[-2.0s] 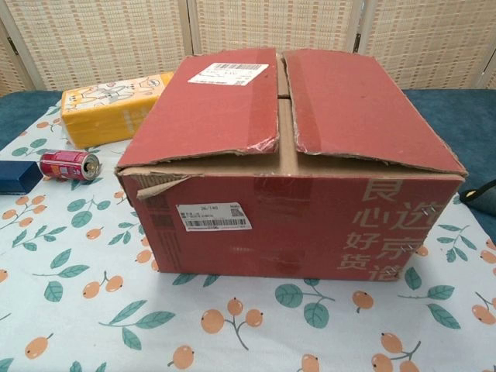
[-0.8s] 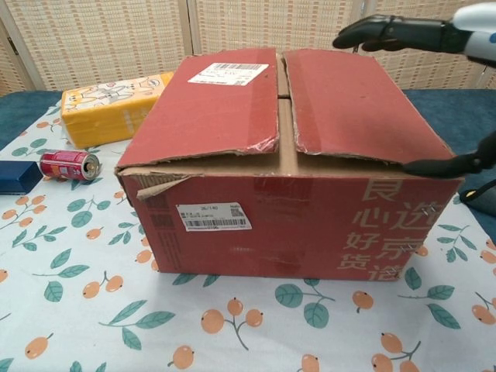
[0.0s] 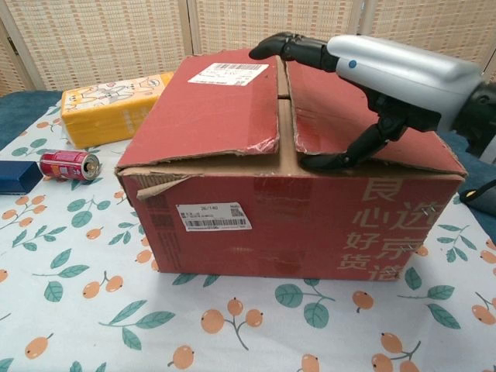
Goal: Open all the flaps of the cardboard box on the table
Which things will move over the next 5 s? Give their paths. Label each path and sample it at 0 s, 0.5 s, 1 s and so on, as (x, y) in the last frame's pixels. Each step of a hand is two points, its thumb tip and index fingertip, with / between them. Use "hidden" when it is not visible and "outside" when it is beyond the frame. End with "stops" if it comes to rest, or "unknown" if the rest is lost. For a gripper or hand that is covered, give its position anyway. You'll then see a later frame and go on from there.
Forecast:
left robot hand: outside outside outside outside outside (93, 163)/(156, 64) (201, 187)/(262, 68) (231, 162)/(284, 54) (237, 122)/(273, 20) (180, 47)/(199, 1) outside
right robot hand: (301, 161)/(251, 54) (308, 132)/(263, 6) outside outside outside outside outside outside outside outside outside

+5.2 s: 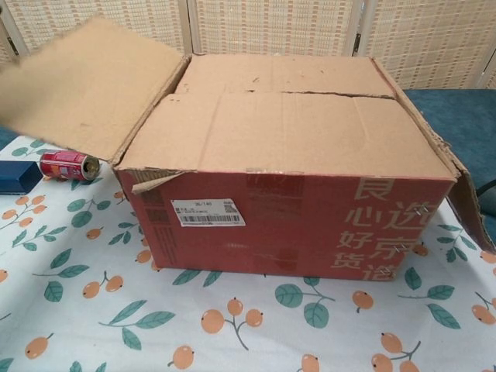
right robot hand: outside outside (373, 100)/(343, 17) (339, 97)/(313, 37) (344, 50)/(320, 16) (346, 15)/(325, 0) outside (377, 19)/(361, 1) (364, 53)/(348, 20) (349, 65)/(331, 50) (356, 40)/(324, 32)

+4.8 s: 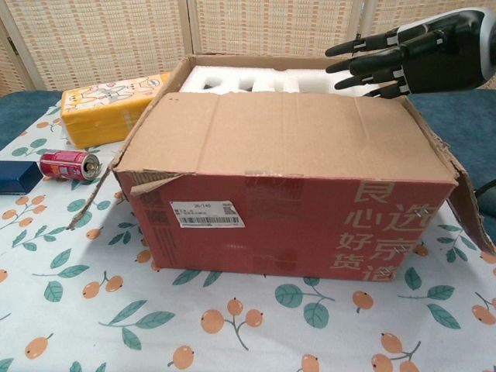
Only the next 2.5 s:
red cardboard box: (281, 163) (279, 166) (279, 166) (279, 166) (280, 177) (280, 177)
right robot hand: (350, 67)/(326, 53) (364, 0)/(322, 0) outside outside (445, 37)/(457, 0) outside

